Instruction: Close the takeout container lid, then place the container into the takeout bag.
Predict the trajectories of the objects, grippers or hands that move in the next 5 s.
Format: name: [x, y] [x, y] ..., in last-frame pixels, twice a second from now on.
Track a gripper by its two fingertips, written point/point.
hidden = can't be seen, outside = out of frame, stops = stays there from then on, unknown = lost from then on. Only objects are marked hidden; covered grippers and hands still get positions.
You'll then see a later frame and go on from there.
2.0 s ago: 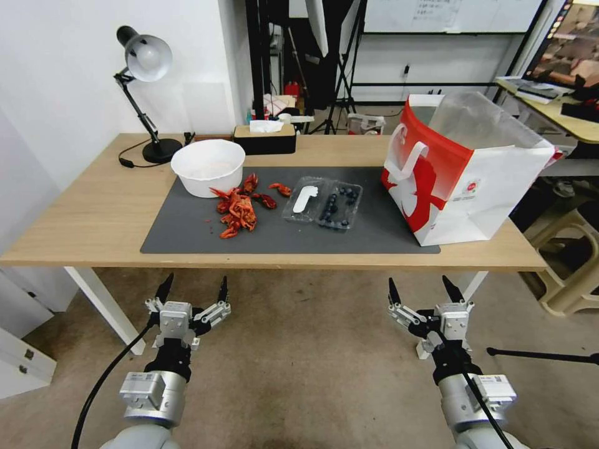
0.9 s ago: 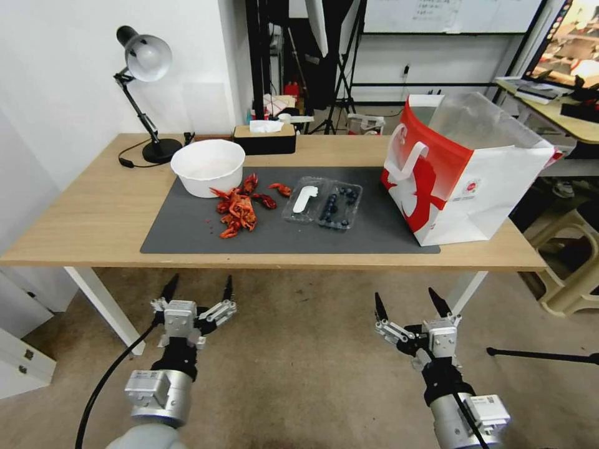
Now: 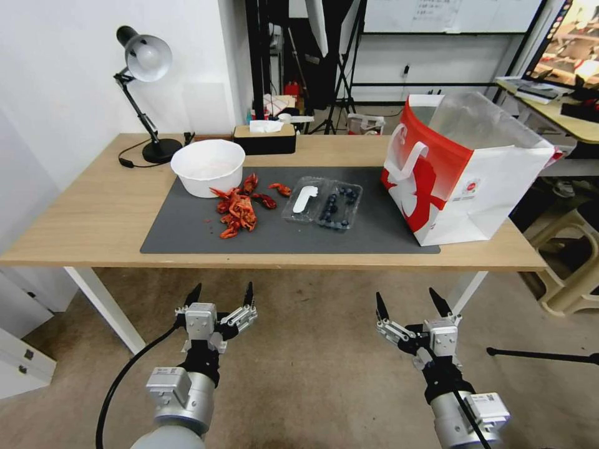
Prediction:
robot's left gripper: [203, 285]/[251, 284] [197, 285]/[246, 283] [192, 289]/[241, 285] [190, 291]/[238, 286] stops
robot's right gripper: [429, 289]/[379, 294] [408, 246]/[366, 253] [382, 210]/[345, 212] [381, 208]/[344, 203] [382, 217]/[346, 212] [382, 220]/[346, 215] [381, 222]/[345, 217] [386, 224]/[350, 217] [394, 221]/[357, 215] [396, 219]/[360, 213] [393, 211]/[356, 207]

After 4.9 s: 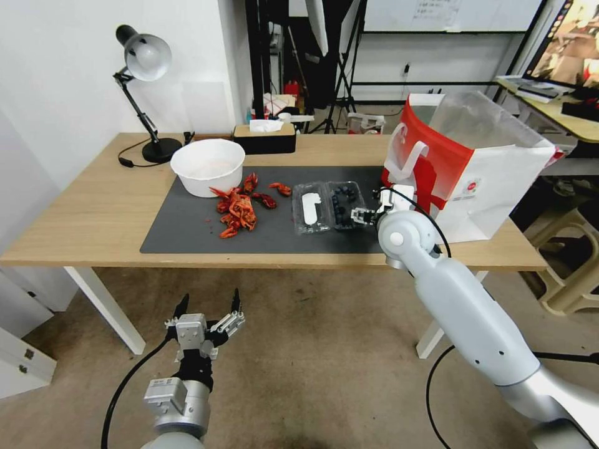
robot's left gripper: [190, 296]/[237, 291] [188, 293]/[235, 288] [190, 293]/[238, 288] [198, 295]/[245, 291] [207, 290]/[250, 282] [224, 275]/[258, 257] [298, 242]/[318, 212] [328, 233]/[354, 206] [341, 236]/[367, 208] [334, 232]/[358, 206] [324, 235]/[347, 208]
robot's right gripper: [394, 215]/[358, 210] [388, 187]/[348, 191] [425, 236]/[378, 241] [438, 288]/[390, 289] [432, 289]/[384, 290] [419, 285]/[373, 289] [420, 294]/[373, 297] [425, 299]/[377, 301] stops

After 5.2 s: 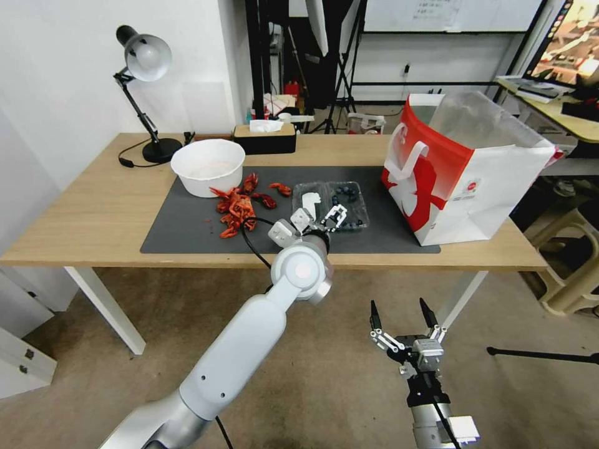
clear plastic blueberry container: [330, 207] [330, 207] [330, 207] [331, 205] [338, 202] [345, 198] stops
robot's left gripper: [321, 234]/[343, 207] [316, 233]/[337, 205] [312, 234]/[330, 204] [315, 229]/[332, 199] [321, 215]/[342, 188] [331, 199]/[360, 180] [349, 203]/[379, 186] [361, 204]/[390, 182] [365, 205]/[382, 191] [362, 203]/[364, 202] [359, 206]/[359, 206]
robot's right gripper: [420, 299]/[373, 302] [416, 302]/[370, 305] [411, 304]/[365, 308] [411, 307]/[365, 311] [411, 309]/[364, 314] [412, 309]/[364, 314] [412, 312]/[365, 317] [413, 314]/[365, 320] [414, 310]/[367, 316] [442, 262]/[409, 252] [412, 221]/[406, 192]

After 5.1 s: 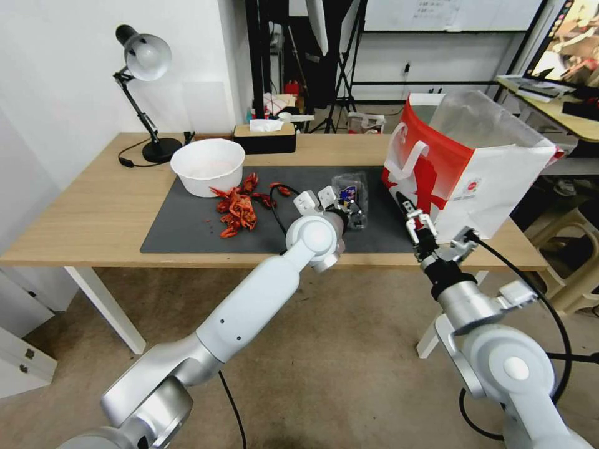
robot's right gripper: [403, 223]/[396, 195] [397, 219]/[383, 191] [402, 211]/[382, 185] [392, 211]/[369, 187] [382, 208]/[357, 187] [375, 206]/[348, 188] [372, 206]/[345, 189] [370, 205]/[343, 189] [365, 204]/[338, 188] [374, 201]/[346, 187] [376, 200]/[348, 186]

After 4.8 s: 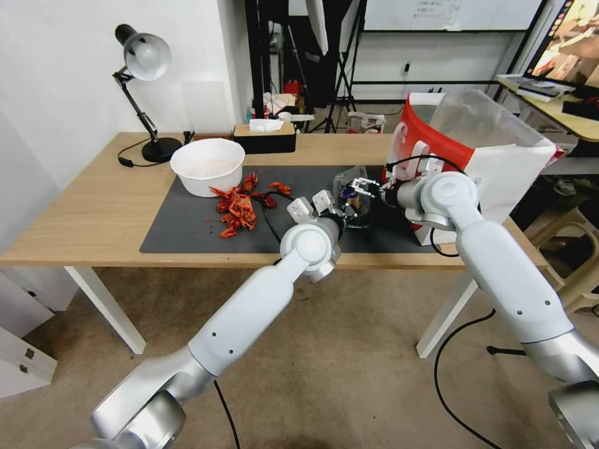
clear plastic blueberry container: [352, 197] [352, 197] [352, 198] [351, 198] [350, 199] [349, 199] [349, 198] [343, 193] [349, 167] [365, 127] [381, 87]
robot's left gripper: [354, 208]/[354, 208] [353, 207]/[353, 207] [354, 207]/[354, 207] [355, 207]/[355, 207] [354, 206]/[354, 206] [351, 203]/[351, 203] [318, 199]/[318, 198] [270, 210]/[270, 210] [229, 227]/[250, 232] [189, 256]/[232, 262] [186, 276]/[228, 279]
robot's right gripper: [376, 198]/[348, 184] [374, 203]/[346, 189] [371, 206]/[344, 192] [366, 207]/[345, 195] [359, 203]/[353, 200] [359, 199]/[359, 199] [362, 196]/[362, 196] [352, 188]/[352, 187] [370, 183]/[370, 183] [367, 170]/[367, 170] [370, 111]/[370, 111]

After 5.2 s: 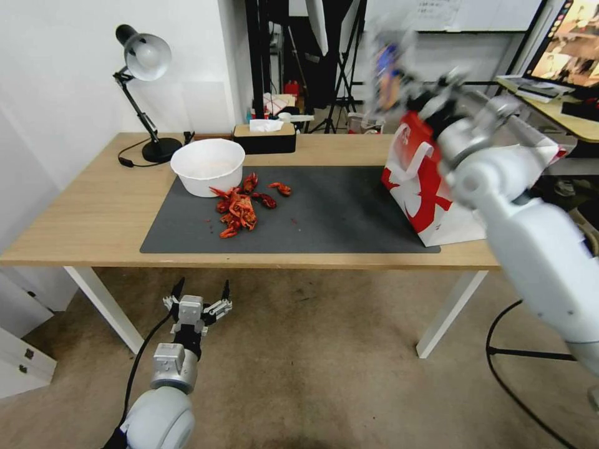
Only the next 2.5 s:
robot's right gripper: [400, 70]/[399, 70] [517, 53]/[517, 53] [499, 92]/[472, 90] [477, 95]/[427, 101] [470, 203]/[419, 206] [456, 267]/[408, 266]

